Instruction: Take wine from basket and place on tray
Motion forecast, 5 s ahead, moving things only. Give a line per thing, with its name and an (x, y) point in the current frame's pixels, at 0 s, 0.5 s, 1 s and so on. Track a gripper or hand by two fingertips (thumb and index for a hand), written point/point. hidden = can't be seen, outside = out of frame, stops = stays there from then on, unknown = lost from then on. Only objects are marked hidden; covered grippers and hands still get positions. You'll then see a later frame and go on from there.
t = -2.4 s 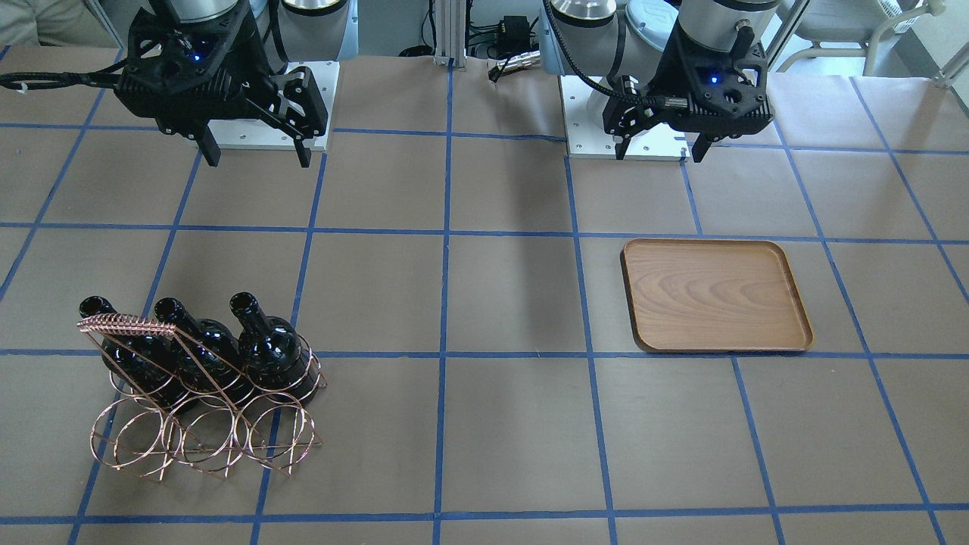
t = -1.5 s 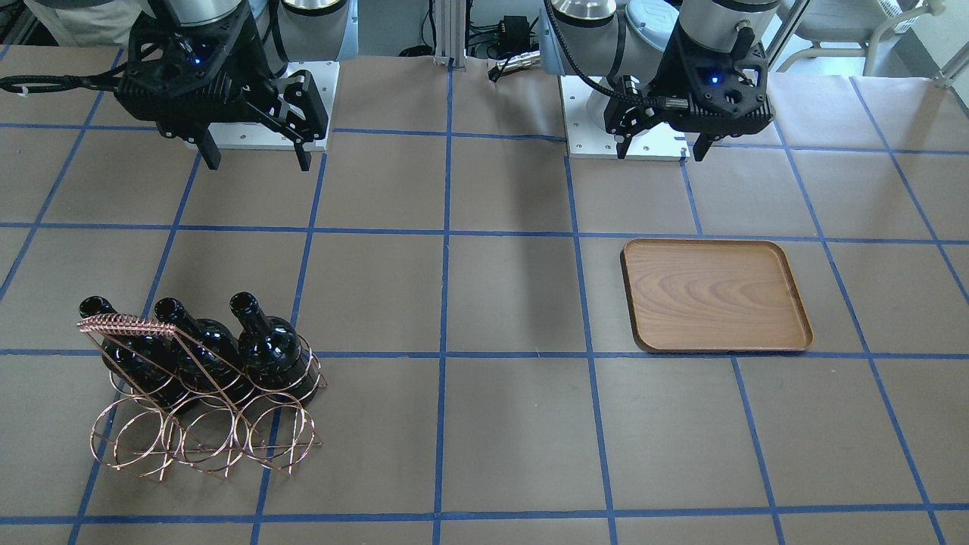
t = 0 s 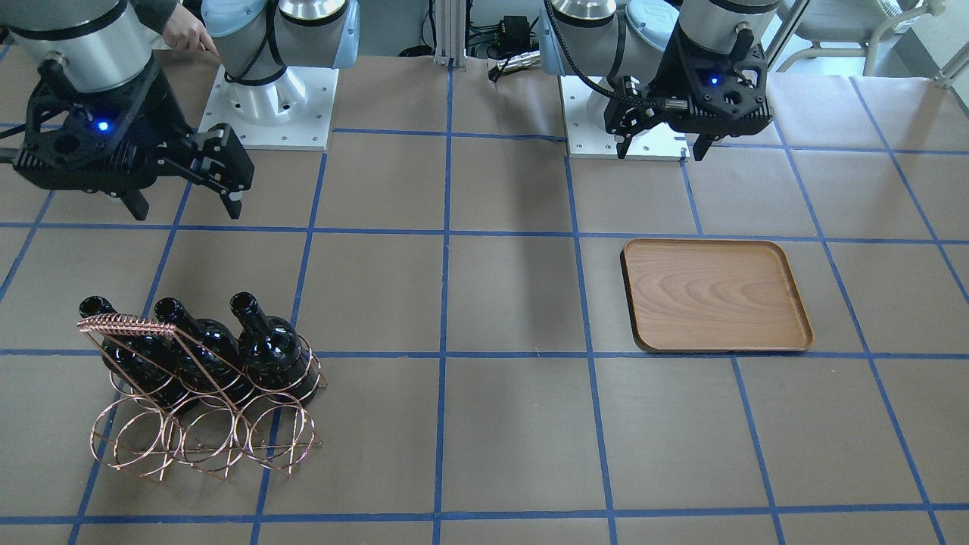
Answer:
dark wine bottle: (206, 354) (206, 354) (206, 354) (206, 354) (204, 351) (200, 344) (196, 336) (192, 272) (275, 254) (392, 257) (473, 263)
human hand: (207, 44)/(213, 54) (206, 44)/(213, 55) (204, 44)/(212, 56) (205, 45)/(213, 57) (205, 44)/(211, 56) (203, 40)/(204, 52) (202, 35)/(196, 48) (201, 34)/(196, 46) (203, 45)/(202, 59) (206, 60)/(210, 78) (206, 69)/(213, 89)
robot's left gripper: (693, 157)/(623, 156) (693, 157)/(623, 156) (694, 157)/(624, 155) (697, 158)/(627, 157) (711, 163)/(642, 164) (730, 163)/(662, 168) (729, 168)/(662, 174) stops
robot's right gripper: (234, 213)/(147, 215) (206, 280)/(121, 283) (210, 310)/(135, 313) (206, 318)/(145, 321) (192, 321)/(155, 323) (191, 322)/(164, 323) (165, 305)/(135, 306) (150, 211)/(117, 211) (257, 186)/(229, 184) (407, 206)/(382, 201) (498, 216)/(475, 210)

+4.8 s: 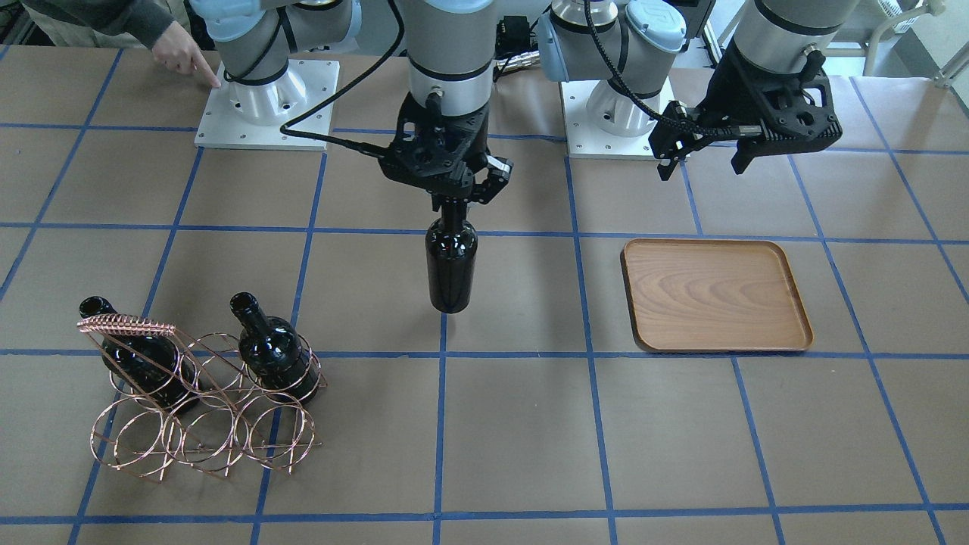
dark wine bottle: (451, 259) (496, 266) (515, 272) stops
human hand: (207, 68)/(213, 88) (204, 69)/(212, 91) (201, 79)/(211, 101) (198, 92)/(210, 114) outside outside outside outside outside outside outside
robot's left gripper: (732, 170)/(664, 177) (732, 168)/(665, 174) (734, 166)/(667, 172) (734, 163)/(666, 169) (728, 163)/(660, 169) (695, 168)/(626, 168) (625, 175)/(555, 168) (583, 199)/(517, 189) (570, 230)/(506, 221) (560, 240)/(501, 230) (554, 240)/(502, 230)
robot's right gripper: (460, 212)/(437, 206) (521, 221)/(498, 214) (532, 220)/(506, 213) (537, 219)/(481, 204) (438, 190)/(365, 179) (317, 158)/(236, 158) (289, 155)/(205, 159) (285, 165)/(197, 168) (280, 162)/(191, 165) stops

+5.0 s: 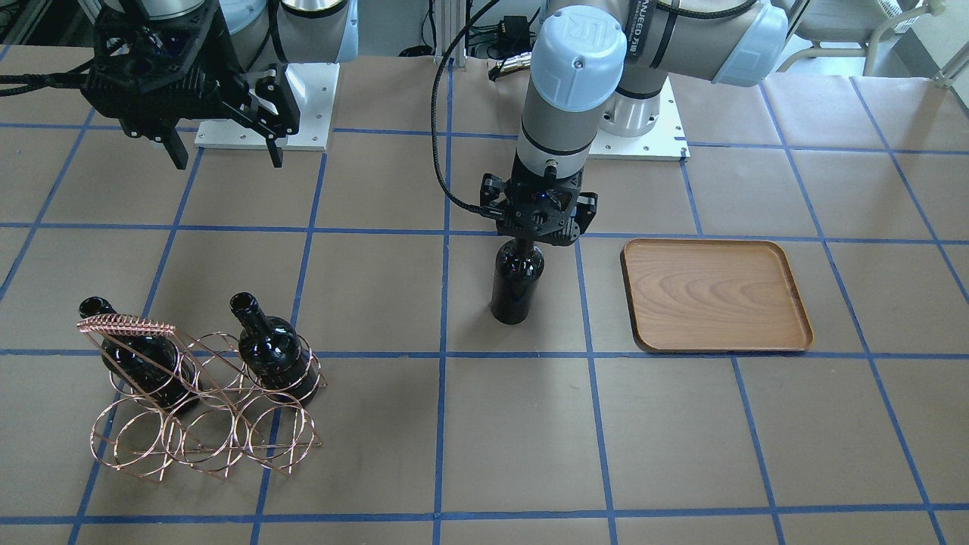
dark wine bottle: (516, 276) (516, 276) (516, 276) (514, 276) (513, 277) (525, 278) (580, 284) (635, 289) (680, 280) (721, 265) (744, 258)
robot's left gripper: (553, 240)/(503, 231) (552, 242)/(504, 233) (543, 240)/(498, 232) (537, 241)/(499, 234) (529, 241)/(507, 237) (534, 238)/(512, 234) (571, 246)/(549, 243) (661, 255)/(638, 252) (735, 247)/(713, 242) (775, 233)/(754, 227) (790, 229)/(770, 223)

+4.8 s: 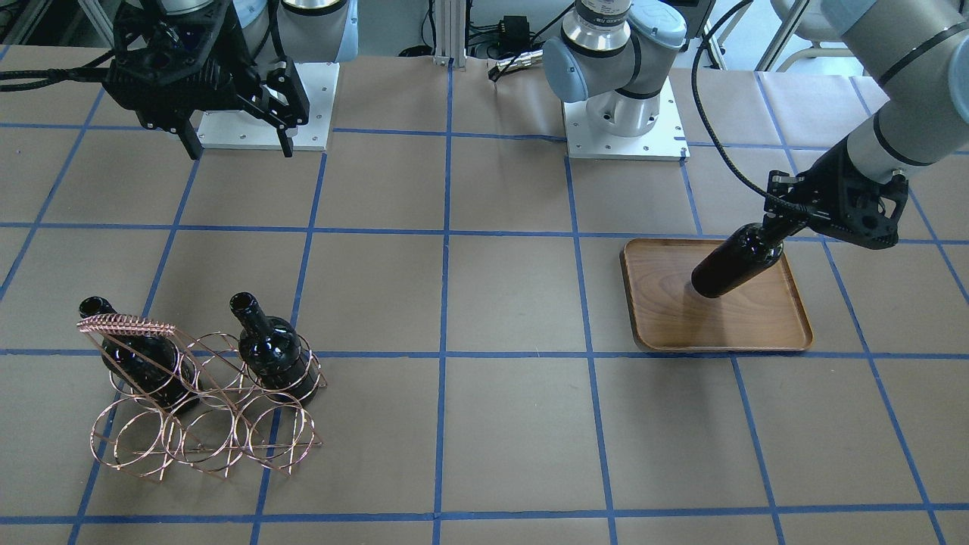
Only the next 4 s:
robot's left gripper: (786, 229)/(766, 223) (792, 231)/(772, 226) (796, 237)/(775, 231) (826, 225)/(766, 213) (831, 190)/(766, 188) (775, 199)/(701, 195) (722, 191)/(647, 186) (697, 177)/(621, 172) (684, 170)/(610, 163)

